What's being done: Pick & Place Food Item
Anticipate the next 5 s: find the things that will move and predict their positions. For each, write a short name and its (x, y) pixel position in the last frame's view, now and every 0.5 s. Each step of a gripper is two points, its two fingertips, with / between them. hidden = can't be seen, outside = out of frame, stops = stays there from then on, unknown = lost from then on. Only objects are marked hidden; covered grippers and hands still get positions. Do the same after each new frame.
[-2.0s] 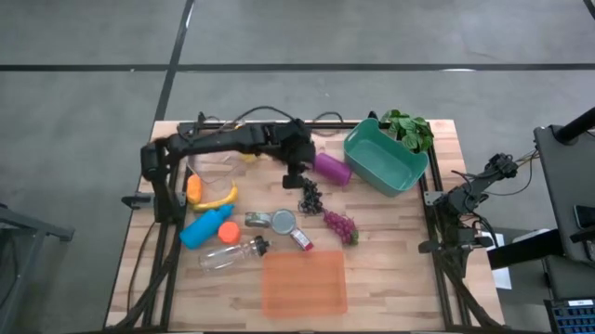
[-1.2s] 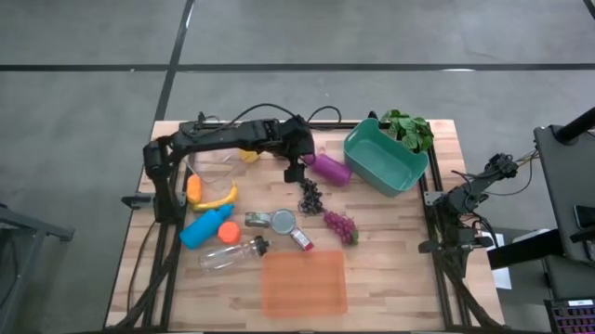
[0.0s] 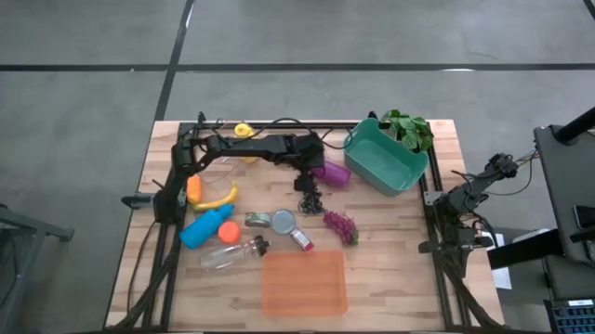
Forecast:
purple bottle: (327, 172) (324, 169) (323, 167) (322, 167) (314, 160) (304, 152) (296, 143) (286, 160) (279, 170) (263, 169) (239, 182)
robot's left gripper: (312, 161)/(312, 177) (306, 161)/(306, 177) (303, 163)/(303, 178) (302, 165)/(303, 176) (299, 164)/(299, 174) (288, 153)/(290, 165) (269, 148)/(275, 160) (259, 167)/(266, 177) (254, 176)/(261, 186) (236, 178)/(243, 188) (213, 194)/(222, 202)

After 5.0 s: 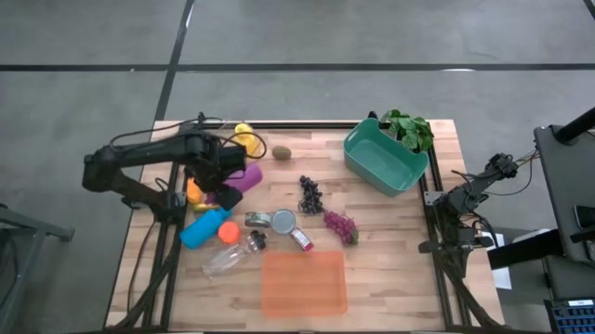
purple bottle: (239, 182) (240, 186) (241, 184) (239, 186) (233, 184) (230, 181) (237, 190) (243, 196) (243, 197) (247, 198) (264, 189)
robot's left gripper: (213, 194)/(222, 202) (215, 195)/(223, 204) (217, 194)/(225, 203) (213, 198)/(221, 207) (210, 196)/(218, 204) (205, 194)/(215, 201) (213, 197)/(222, 206) (219, 203)/(227, 212) (220, 203)/(228, 212) (220, 202)/(228, 211) (238, 187)/(240, 200)

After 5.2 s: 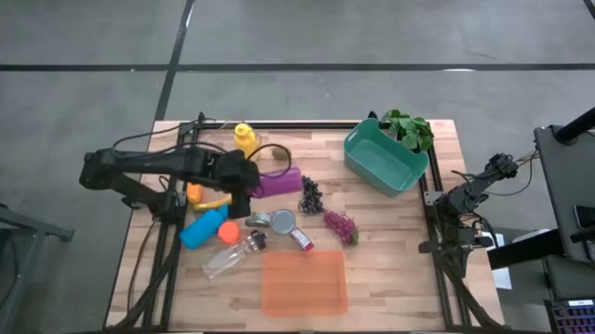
purple bottle: (273, 184) (249, 187) (230, 203) (223, 211) (225, 213) (224, 218) (221, 227) (221, 234) (222, 239) (218, 245) (219, 244)
blue bottle: (205, 227) (205, 227) (205, 227) (203, 230) (202, 234) (200, 237) stops
clear bottle with black cap: (233, 255) (233, 255) (233, 255) (234, 256) (234, 257) (234, 258) (236, 260) (237, 262) stops
orange cup: (229, 233) (229, 233) (229, 233) (228, 234) (228, 235) (226, 239) (220, 246) (216, 250) (213, 254) (207, 261) (207, 261)
robot's left gripper: (251, 181)/(253, 195) (224, 191)/(228, 203) (200, 213)/(207, 223) (196, 217)/(204, 226) (203, 217)/(210, 226) (200, 223)/(208, 231) (198, 233)/(208, 239) (198, 237)/(210, 241) (201, 244)/(214, 247) stops

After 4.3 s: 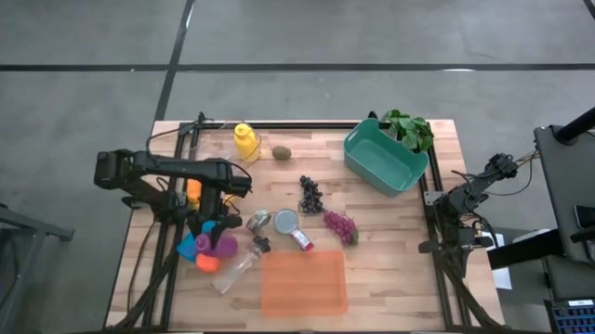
robot's left gripper: (198, 247)/(211, 249) (199, 244)/(214, 247) (196, 244)/(215, 247) (198, 243)/(218, 246) (201, 236)/(219, 240) (200, 224)/(218, 227) (207, 195)/(223, 202) (201, 205)/(217, 213) (199, 208)/(218, 213) (194, 215)/(219, 215) (194, 225)/(219, 231)

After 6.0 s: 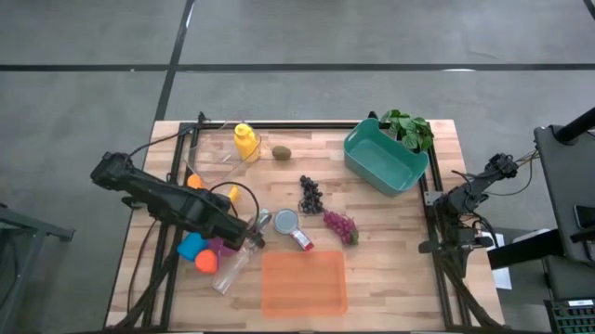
purple bottle: (222, 241) (222, 241) (222, 241) (222, 241) (222, 241) (222, 236) (226, 222) (221, 190) (215, 159) (205, 144) (196, 130)
robot's left gripper: (204, 230)/(228, 239) (204, 233)/(228, 243) (204, 232)/(227, 241) (210, 235)/(223, 240) (210, 235)/(223, 240) (207, 231)/(220, 237) (209, 217)/(223, 220) (207, 188)/(221, 189) (194, 163)/(206, 161) (188, 151)/(199, 148) (175, 138)/(188, 135)

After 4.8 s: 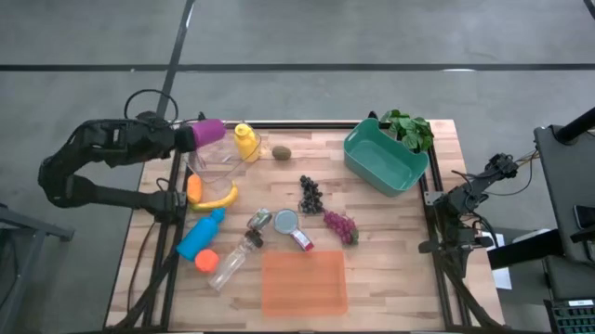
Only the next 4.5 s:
purple bottle: (200, 135) (198, 130) (207, 133) (217, 133) (220, 135) stops
robot's left gripper: (179, 142)/(191, 139) (178, 135)/(191, 133) (197, 139)/(211, 137) (204, 135)/(217, 133) (208, 134)/(221, 133) (210, 132)/(222, 131) (210, 132)/(222, 132) (210, 132)/(224, 132) (211, 129)/(226, 129) (211, 126)/(225, 126)

